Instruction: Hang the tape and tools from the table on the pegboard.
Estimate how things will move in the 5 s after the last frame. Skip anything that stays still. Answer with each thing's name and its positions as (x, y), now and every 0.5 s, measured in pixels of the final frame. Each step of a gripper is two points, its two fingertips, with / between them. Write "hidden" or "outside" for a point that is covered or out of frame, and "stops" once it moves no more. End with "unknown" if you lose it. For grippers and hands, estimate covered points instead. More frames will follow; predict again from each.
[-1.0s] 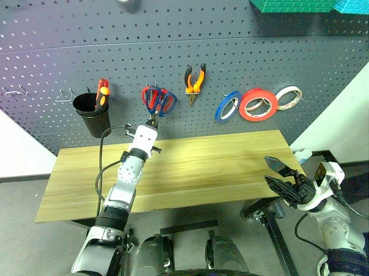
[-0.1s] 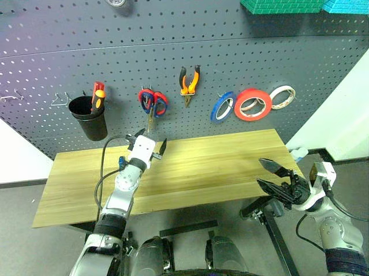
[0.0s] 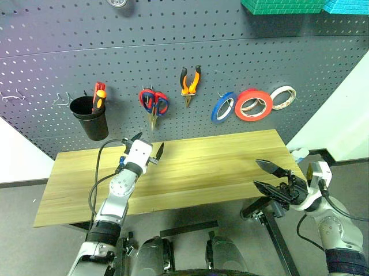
blue-handled scissors: (154, 109) (155, 109) (155, 106) (156, 103) (155, 99) (156, 98) (156, 97) (157, 99) (159, 105) (159, 111) (159, 113)
blue screwdriver: (122, 170) (123, 170) (122, 168) (122, 165) (120, 163) (120, 158) (121, 153) (122, 149) (123, 137) (118, 119) (107, 88)
left gripper: (142, 132)/(164, 142) (111, 144)/(138, 147) (98, 157)/(126, 157) (103, 162)/(125, 163) (113, 162)/(122, 162) (116, 157)/(122, 157) (118, 152)/(123, 152) (120, 148)/(125, 149) (121, 137)/(127, 139) (115, 118)/(123, 120) (103, 89)/(112, 92)
right gripper: (253, 181)/(255, 160) (246, 182)/(250, 159) (245, 189)/(249, 165) (248, 197)/(252, 173) (250, 202)/(255, 177) (247, 192)/(252, 167) (242, 178)/(247, 154) (241, 168)/(245, 146) (245, 164)/(248, 143) (251, 162)/(251, 140) (255, 162)/(252, 138)

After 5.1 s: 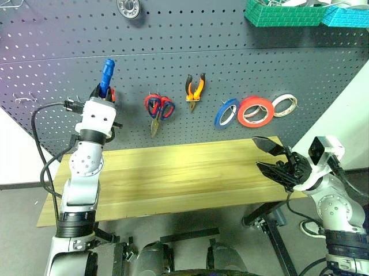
blue screwdriver: (104, 82) (92, 55) (88, 66) (91, 84) (94, 102) hidden (96, 110) (97, 111) stops
left gripper: (100, 83)/(110, 86) (87, 57)/(97, 60) (83, 68)/(93, 71) (76, 74)/(96, 76) (69, 80)/(99, 82) (73, 55)/(111, 62) (142, 97)/(167, 111) (145, 142)/(167, 151) (121, 161)/(143, 164) (117, 177)/(141, 177) (136, 185)/(158, 189)
right gripper: (256, 162)/(252, 137) (266, 156)/(258, 132) (264, 159)/(258, 135) (263, 159)/(257, 135) (261, 158)/(256, 136) (260, 156)/(255, 133) (241, 159)/(243, 141) (222, 165)/(234, 158) (233, 169)/(255, 167) (240, 177)/(265, 177) (241, 179)/(265, 178)

